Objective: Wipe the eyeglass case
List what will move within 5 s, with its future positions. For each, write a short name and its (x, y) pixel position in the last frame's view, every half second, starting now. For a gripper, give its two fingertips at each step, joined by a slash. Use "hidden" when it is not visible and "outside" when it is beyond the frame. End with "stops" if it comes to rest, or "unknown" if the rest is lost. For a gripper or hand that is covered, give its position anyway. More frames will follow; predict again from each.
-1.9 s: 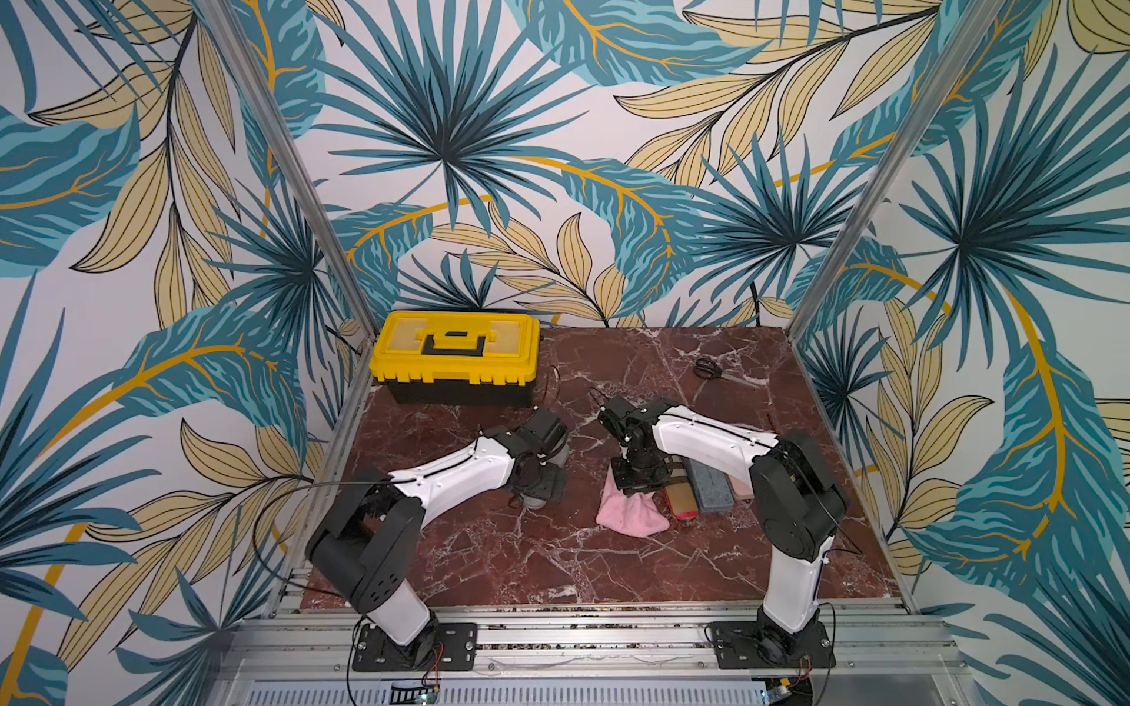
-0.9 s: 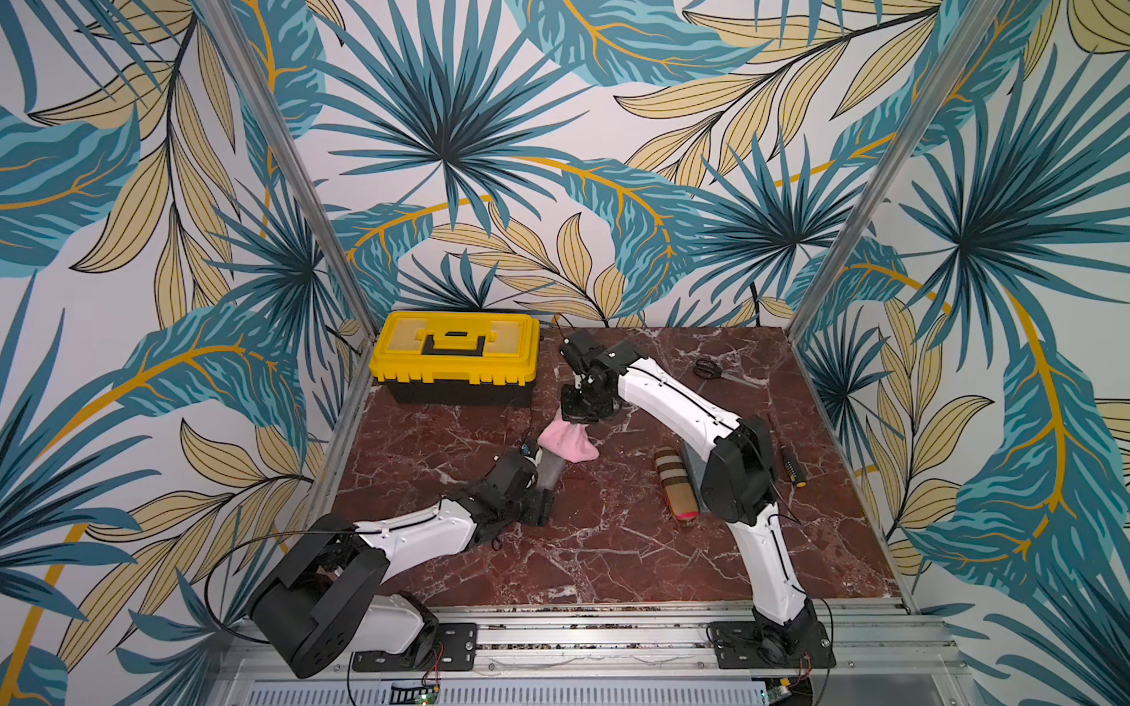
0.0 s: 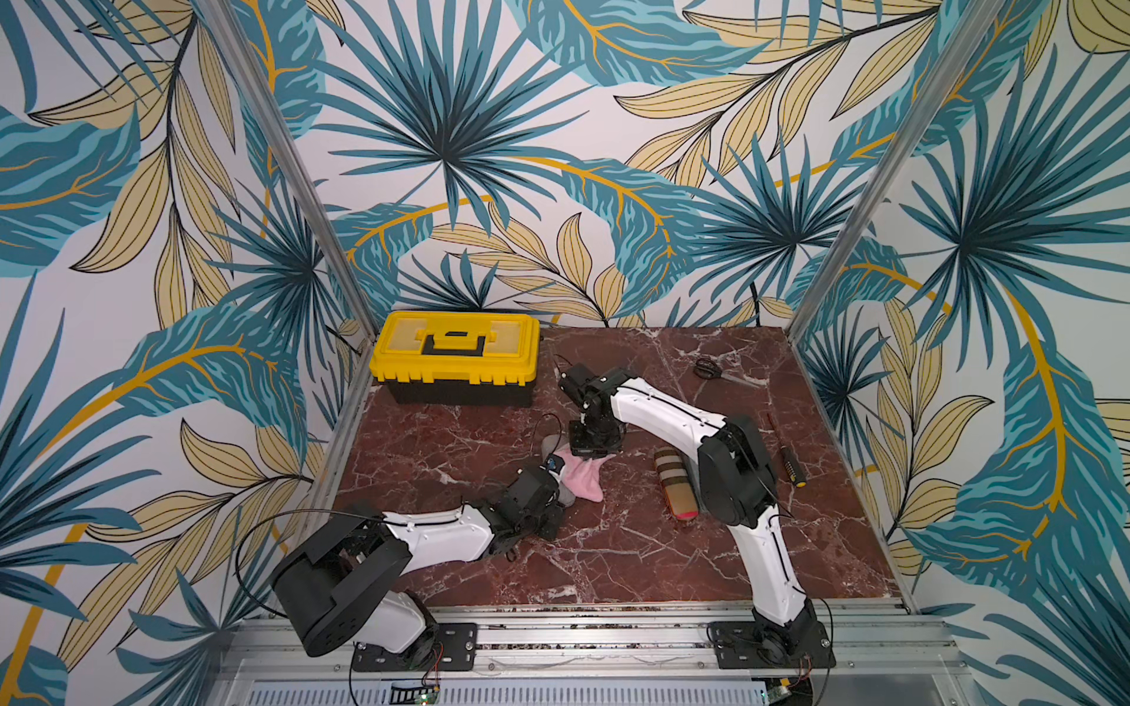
grey eyeglass case: (558, 473) (560, 473) (560, 473) (565, 473) (572, 471) (581, 482) (584, 510) stops
pink cloth: (581, 475) (577, 466) (592, 446) (605, 439) (609, 443) (616, 454) (620, 482) (617, 484) (614, 485) (604, 488) (615, 489)
robot's left gripper: (548, 504)/(564, 512) (544, 502)/(572, 517) (518, 478)/(561, 493) (539, 469)/(582, 481) (540, 477)/(582, 489) (561, 490)/(584, 506) (552, 511)/(581, 536) (567, 504)/(595, 528) (567, 510)/(587, 526) stops
robot's right gripper: (585, 457)/(587, 457) (578, 446)/(580, 446) (603, 424)/(605, 425) (613, 420)/(615, 421) (617, 425)/(619, 425) (625, 436)/(628, 436) (628, 464)/(630, 464) (607, 474)/(609, 474) (623, 464)/(626, 464) (604, 464)/(606, 464) (617, 475)/(619, 475)

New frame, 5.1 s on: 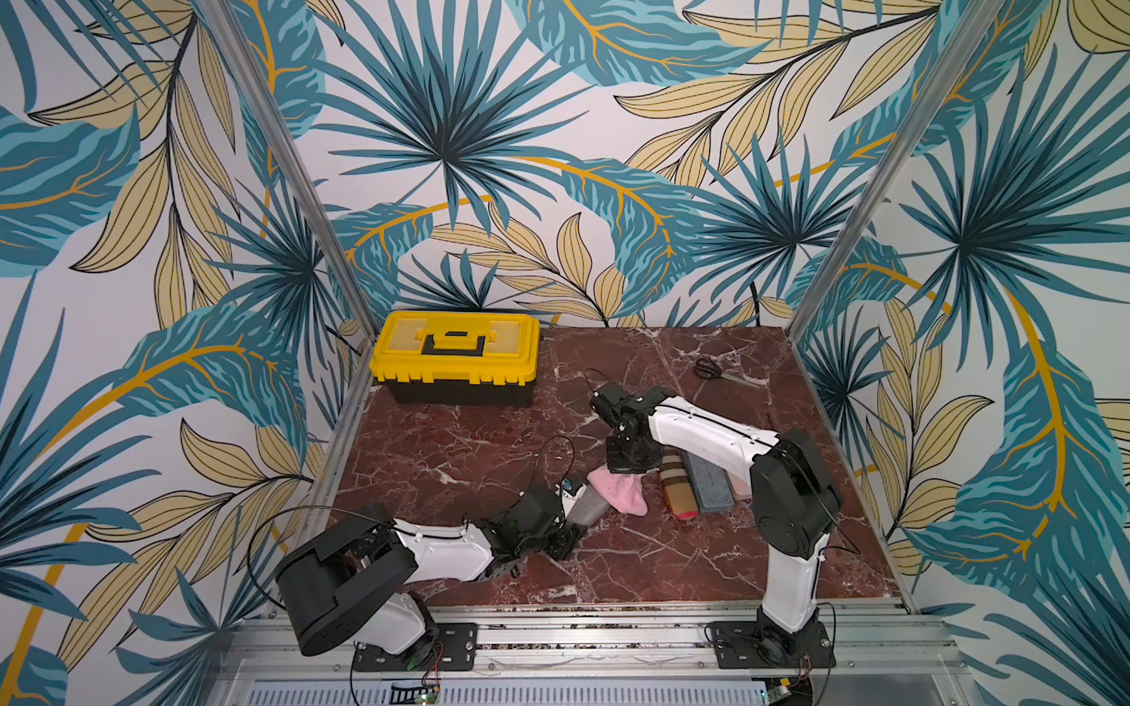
grey eyeglass case: (586, 507) (579, 511) (577, 512) (576, 512) (579, 519) (565, 510) (561, 504) (560, 503) (563, 503) (565, 502) (572, 506)
pink cloth: (618, 489) (602, 499) (593, 505) (593, 464) (537, 485) (611, 469) (599, 507) (582, 516) (589, 473) (579, 479) (570, 472)
robot's left gripper: (563, 513)/(584, 530) (555, 516)/(577, 532) (556, 516)/(579, 532) (555, 517)/(577, 532) (556, 521)/(578, 537) (541, 519)/(566, 530) (542, 513)/(566, 523) (536, 508)/(561, 518) (543, 512)/(568, 523) (542, 512)/(567, 523) (546, 520)/(583, 538)
robot's right gripper: (627, 470)/(629, 470) (591, 498)/(593, 498) (593, 484)/(595, 484) (592, 454)/(594, 453) (548, 504)/(550, 504) (606, 470)/(608, 470) (586, 497)/(588, 497) (571, 489)/(573, 490) (590, 470)/(592, 470) (580, 451)/(582, 451) (614, 476)/(617, 476)

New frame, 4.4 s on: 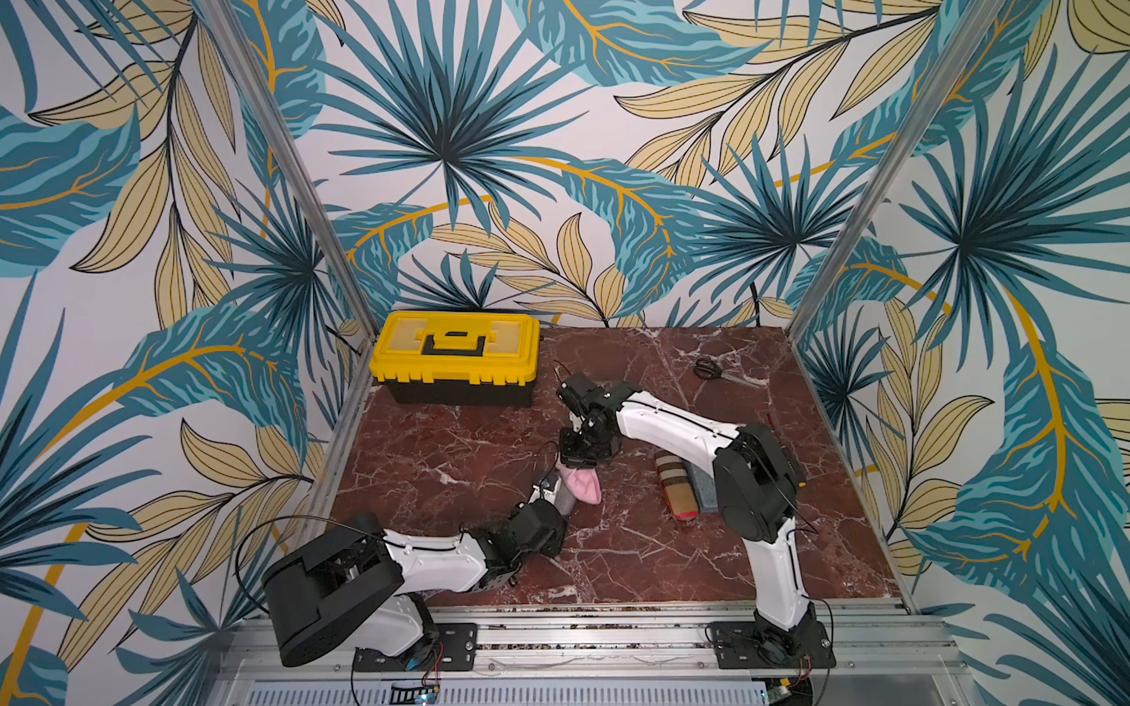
grey eyeglass case: (563, 501) (571, 505) (578, 509) (585, 508) (592, 505) (586, 505) (582, 506) (581, 507) (582, 505) (600, 482) (600, 482)
pink cloth: (581, 480) (572, 473) (563, 467) (584, 474) (626, 491) (631, 493) (606, 504) (607, 496) (606, 498) (636, 530) (643, 544)
robot's left gripper: (541, 511)/(566, 521) (545, 518)/(582, 535) (568, 528)/(604, 546) (549, 503)/(587, 526) (547, 496)/(583, 520) (547, 506)/(583, 530) (548, 512)/(580, 533) (553, 516)/(577, 532) (546, 513)/(581, 536) (531, 482)/(572, 503) (531, 490)/(570, 511)
robot's right gripper: (570, 466)/(572, 466) (620, 472)/(622, 472) (565, 451)/(567, 451) (586, 434)/(588, 434) (635, 473)/(637, 473) (633, 471)/(635, 472) (613, 480)/(615, 480) (612, 475)/(615, 475) (606, 472)/(608, 472) (633, 519)/(640, 517) (642, 531)/(676, 518)

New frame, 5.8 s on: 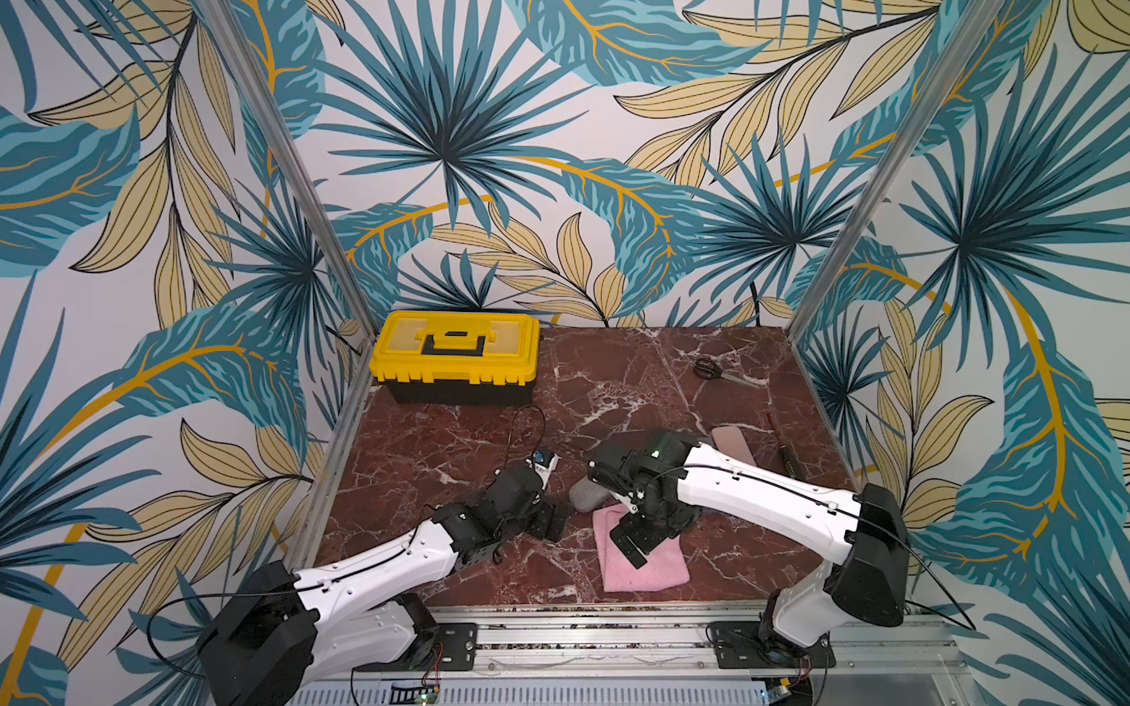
pink cloth: (641, 551) (643, 554) (650, 561) (621, 549) (645, 556) (661, 556) (666, 552) (649, 518) (660, 502) (666, 492) (637, 485)
robot's left gripper: (531, 488)/(571, 508) (526, 487)/(566, 505) (526, 489)/(566, 507) (527, 491)/(566, 510) (527, 491)/(566, 511) (528, 490)/(567, 510) (528, 490)/(567, 510) (544, 486)/(581, 513) (567, 472)/(595, 505) (579, 473)/(601, 502) (562, 487)/(582, 507)
robot's right gripper: (636, 559)/(676, 525) (609, 565)/(645, 535) (635, 552)/(637, 551) (614, 543)/(616, 544) (638, 552)/(649, 552) (642, 538)/(671, 534) (656, 569)/(694, 565) (649, 538)/(652, 538) (667, 515)/(670, 515) (673, 511)/(676, 512) (629, 504)/(632, 504)

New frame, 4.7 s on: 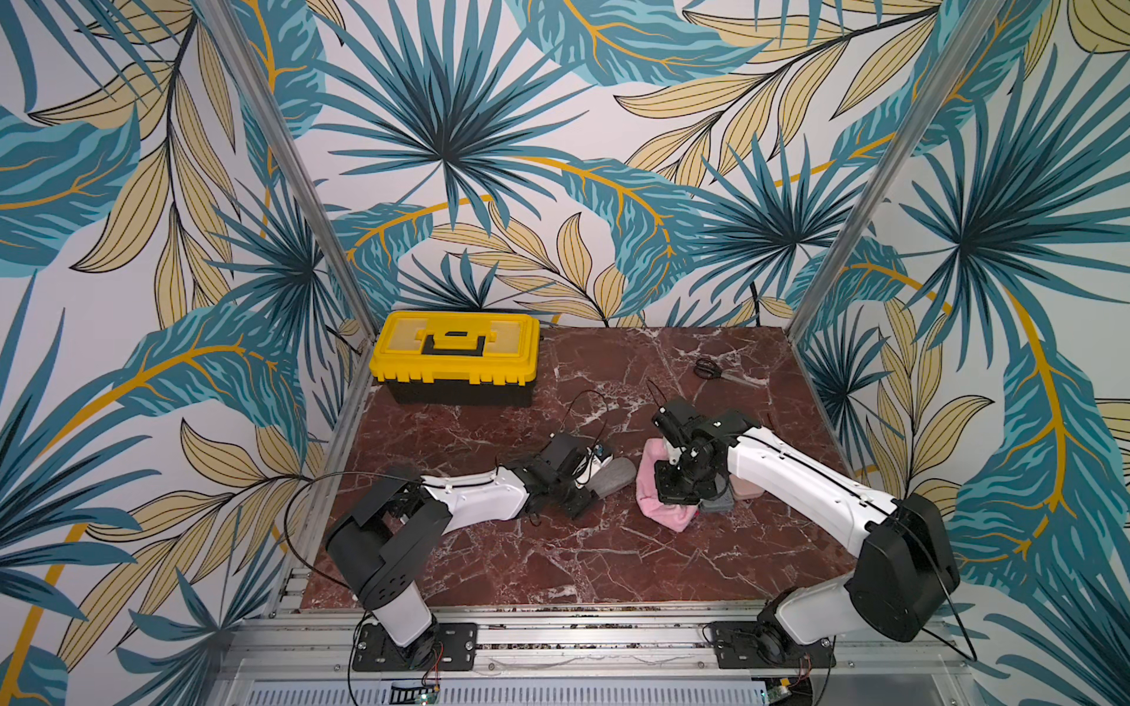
grey eyeglass case: (606, 482) (588, 489) (586, 494) (584, 496) (588, 503) (592, 511) (595, 511) (595, 505) (593, 496) stops
pink cloth: (666, 487) (618, 484) (609, 491) (597, 473) (573, 474) (548, 474) (599, 456) (622, 467) (632, 489) (606, 529) (629, 480)
robot's left gripper: (576, 477)/(595, 499) (559, 494)/(580, 513) (563, 506)/(585, 522) (562, 507)/(584, 521) (561, 510)/(583, 523) (563, 517)/(586, 531) (566, 520)/(589, 533) (568, 516)/(592, 528) (568, 509)/(593, 520) (563, 505)/(588, 515) (554, 507)/(590, 525)
robot's right gripper: (666, 501)/(669, 501) (618, 496)/(621, 496) (610, 504)/(613, 504) (599, 485)/(602, 485) (610, 451)/(612, 451) (577, 482)/(580, 481) (598, 468)/(601, 468) (618, 468)/(621, 468) (621, 487)/(624, 487) (595, 521)/(597, 522) (622, 475)/(624, 475)

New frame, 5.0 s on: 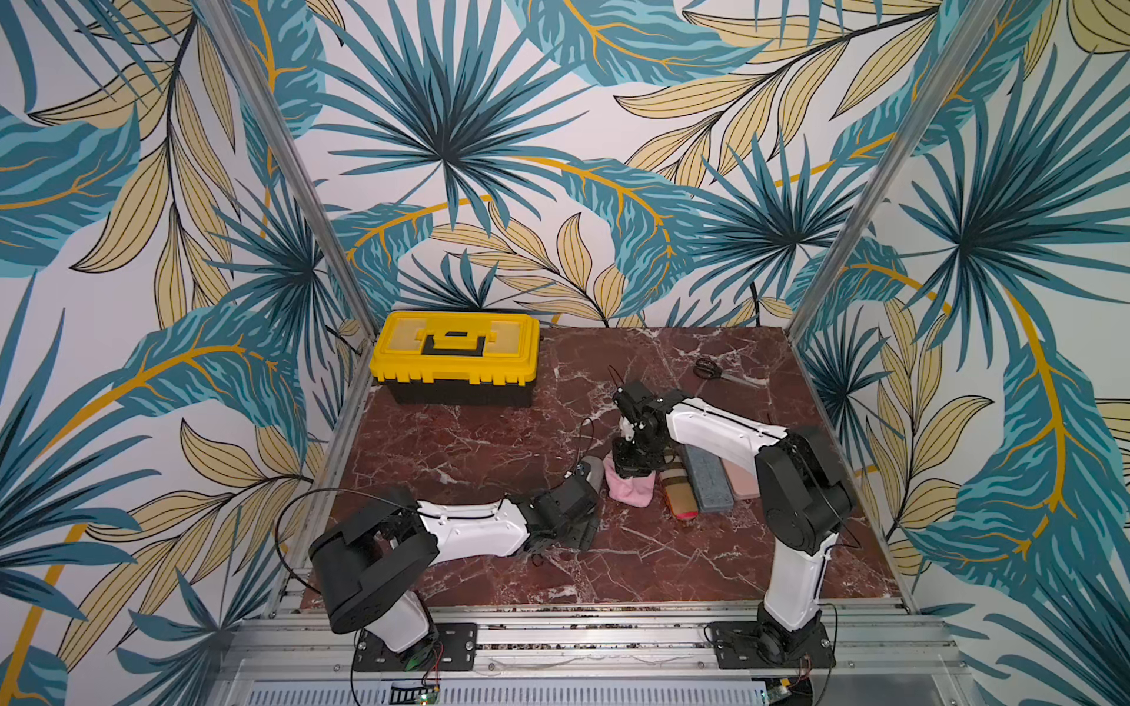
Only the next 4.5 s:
grey eyeglass case: (588, 492) (587, 488) (590, 494) (593, 499) (591, 491) (583, 486) (578, 488) (574, 478) (565, 496) (562, 498)
pink cloth: (629, 480) (630, 484) (636, 475) (636, 471) (618, 508) (615, 476) (597, 510) (599, 464) (603, 451) (580, 457)
robot's left gripper: (554, 507)/(590, 525) (550, 498)/(584, 514) (567, 508)/(590, 520) (574, 523)/(593, 525) (578, 516)/(594, 515) (573, 511)/(589, 510) (569, 514)/(585, 512) (566, 509)/(583, 507) (549, 526)/(573, 528) (540, 519)/(565, 523)
robot's right gripper: (622, 475)/(624, 475) (623, 485)/(626, 485) (630, 483)/(633, 483) (629, 476)/(631, 477) (603, 502)/(605, 503) (594, 479)/(596, 481) (584, 510)/(586, 511) (583, 468)/(585, 469) (600, 431)/(603, 432) (569, 480)/(572, 480)

